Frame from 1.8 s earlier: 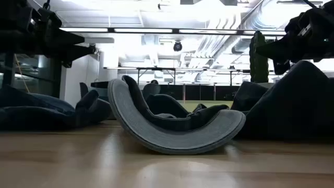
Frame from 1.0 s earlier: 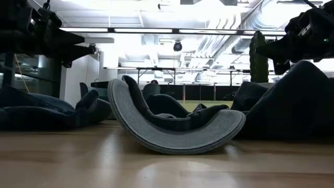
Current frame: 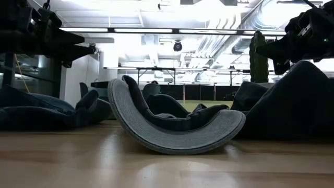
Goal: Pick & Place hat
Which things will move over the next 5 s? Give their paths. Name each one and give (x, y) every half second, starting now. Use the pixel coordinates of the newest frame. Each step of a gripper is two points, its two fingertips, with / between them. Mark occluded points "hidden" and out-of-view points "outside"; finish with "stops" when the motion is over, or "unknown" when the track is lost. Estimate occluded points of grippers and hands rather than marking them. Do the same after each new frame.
robot's left gripper: (92, 53)/(85, 44) (92, 53)/(85, 44) (92, 53)/(85, 44) (92, 53)/(85, 44) (92, 53)/(85, 43) (91, 54)/(91, 41) (79, 58)/(86, 45) (67, 76)/(78, 67) (61, 86)/(74, 79) (51, 93)/(65, 87) (48, 101)/(65, 95)

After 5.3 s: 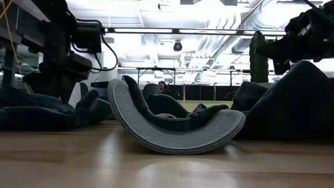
blue denim cap: (52, 109) (48, 109) (44, 109) (48, 104) (64, 91) (87, 73) (147, 27) (162, 16) (164, 15) (159, 10) (158, 5)
robot's left gripper: (47, 110)/(65, 104) (47, 110)/(58, 107) (43, 106)/(44, 106) (51, 90)/(51, 90) (70, 74)/(70, 74) (88, 62)/(88, 62) (123, 30)/(123, 30) (134, 20)/(134, 20) (139, 19)/(139, 19) (139, 12)/(139, 12) (140, 9)/(140, 9)
robot's right gripper: (256, 51)/(256, 51) (256, 50)/(256, 50) (256, 50)/(256, 50) (256, 49)/(256, 49) (256, 48)/(256, 48) (257, 45)/(257, 45) (254, 30)/(254, 30) (223, 15)/(223, 20) (190, 0)/(191, 15) outside/(169, 12) outside/(166, 10)

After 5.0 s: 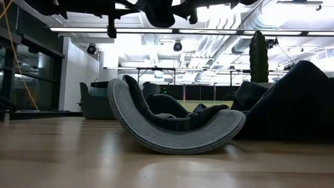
blue denim cap: (158, 5) (160, 6) (161, 7) (163, 7) (163, 5) (164, 3) (164, 3) (164, 3) (165, 4) (166, 8) (168, 17)
robot's left gripper: (140, 9)/(140, 9) (139, 9)/(139, 9) (138, 8)/(138, 8) (139, 9)/(139, 9) (140, 6)/(140, 6) (140, 2)/(140, 2) (140, 1)/(140, 1) (141, 1)/(141, 1) (141, 1)/(141, 1) (141, 6)/outside (108, 8)/outside
robot's right gripper: outside/(166, 10) (174, 5)/(182, 15) (182, 3)/(189, 15) (173, 6)/(181, 17) (164, 4)/(171, 15) outside/(170, 6) outside/(165, 6) outside/(164, 1) outside (164, 7)/(164, 7) (170, 24)/(170, 24)

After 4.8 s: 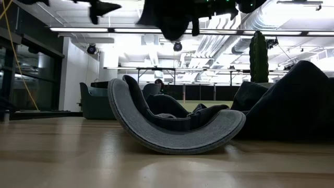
blue denim cap: (166, 14) (171, 22) (166, 16) (163, 10) (162, 8) (162, 8) (161, 8) (158, 7) (157, 7) stops
robot's left gripper: (120, 5)/outside (108, 17)/(113, 1) (122, 25)/(126, 10) (128, 21)/(131, 4) (139, 17)/outside (141, 12)/(141, 1) (141, 7)/(141, 7) (141, 5)/(141, 4) (146, 9)/(146, 3) (145, 7)/(145, 7) (145, 7)/(145, 7)
robot's right gripper: (168, 15)/(168, 15) (171, 24)/(171, 24) (165, 9)/(165, 9) (164, 6)/(164, 6) (163, 5)/(163, 5) (163, 5)/(163, 5) (163, 5)/(163, 5) (160, 5)/(160, 5) (158, 3)/(158, 3) (157, 2)/(157, 2) outside/(157, 4)

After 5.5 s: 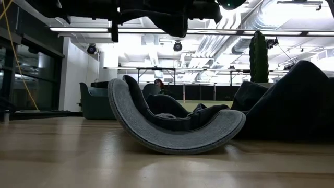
blue denim cap: (156, 10) (146, 28) (134, 52) (131, 71) (130, 79) (128, 87) (124, 92) hidden hidden hidden hidden
robot's left gripper: (145, 13)/(145, 13) (137, 32)/(137, 32) (124, 52)/(124, 52) (122, 70)/(122, 70) (122, 81)/(122, 80) (120, 84)/(124, 77) (116, 76)/(120, 68) (120, 59)/(121, 58) (130, 51)/(130, 51) (122, 48)/(122, 48) (122, 52)/(122, 52)
robot's right gripper: (167, 2)/(165, 13) (176, 12)/(174, 22) (178, 10)/(176, 21) outside/(182, 9) outside/(182, 10) (184, 0)/(183, 11) outside/(183, 11) (183, 4)/(183, 14) (188, 12)/(188, 21) (191, 17)/(191, 25) (197, 37)/(197, 46)

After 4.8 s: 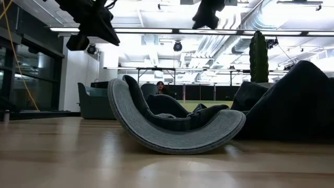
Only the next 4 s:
robot's left gripper: (120, 44)/(120, 44) (133, 70)/(133, 70) (142, 87)/(143, 87) (138, 105)/(137, 109) (145, 107)/(141, 109) (156, 107)/(154, 108) (161, 103)/(158, 104) (160, 102)/(160, 102) (162, 101)/(162, 101)
robot's right gripper: (193, 22)/(193, 30) (200, 46)/(199, 56) (202, 45)/(201, 55) (204, 42)/(203, 53) (205, 41)/(204, 52) (204, 41)/(204, 53) stops

